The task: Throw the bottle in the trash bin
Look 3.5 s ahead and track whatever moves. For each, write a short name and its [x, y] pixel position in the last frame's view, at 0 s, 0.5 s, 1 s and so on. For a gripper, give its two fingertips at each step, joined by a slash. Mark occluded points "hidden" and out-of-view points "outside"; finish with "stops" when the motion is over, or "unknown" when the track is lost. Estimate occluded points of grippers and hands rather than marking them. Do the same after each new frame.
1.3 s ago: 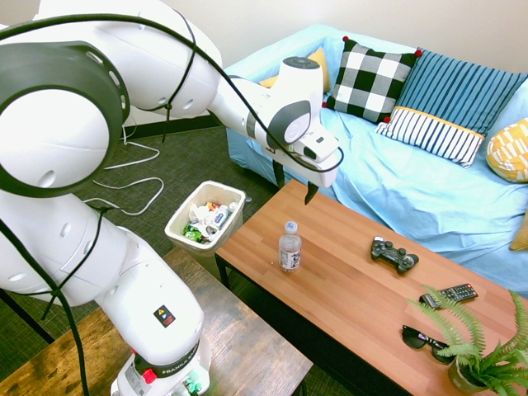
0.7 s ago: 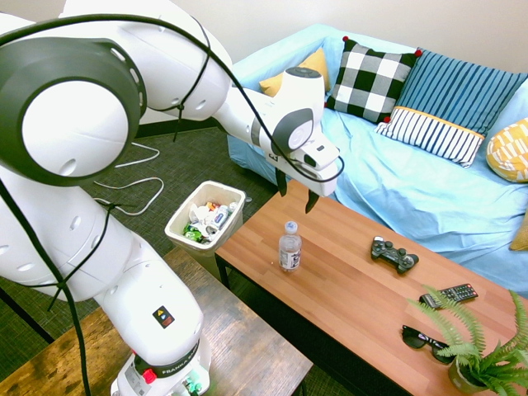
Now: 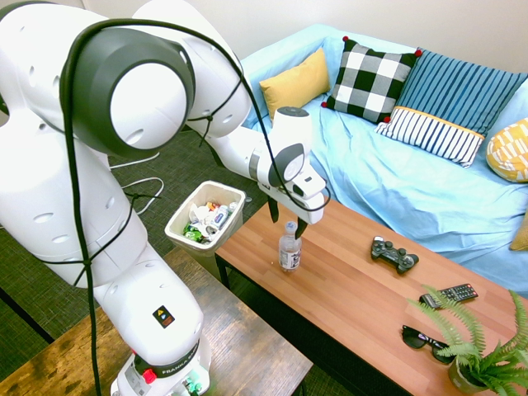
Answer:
clear plastic bottle: [290, 248] [290, 248] [290, 248] [291, 246] [280, 219] [239, 190] [213, 175] [211, 179]
gripper: [298, 237]/[278, 222] [299, 242]/[279, 227] [299, 241]/[281, 228] [294, 237]/[286, 231] [282, 211]/[275, 206] [229, 157]/[222, 154] [205, 163]/[198, 161] [204, 167]/[197, 166]

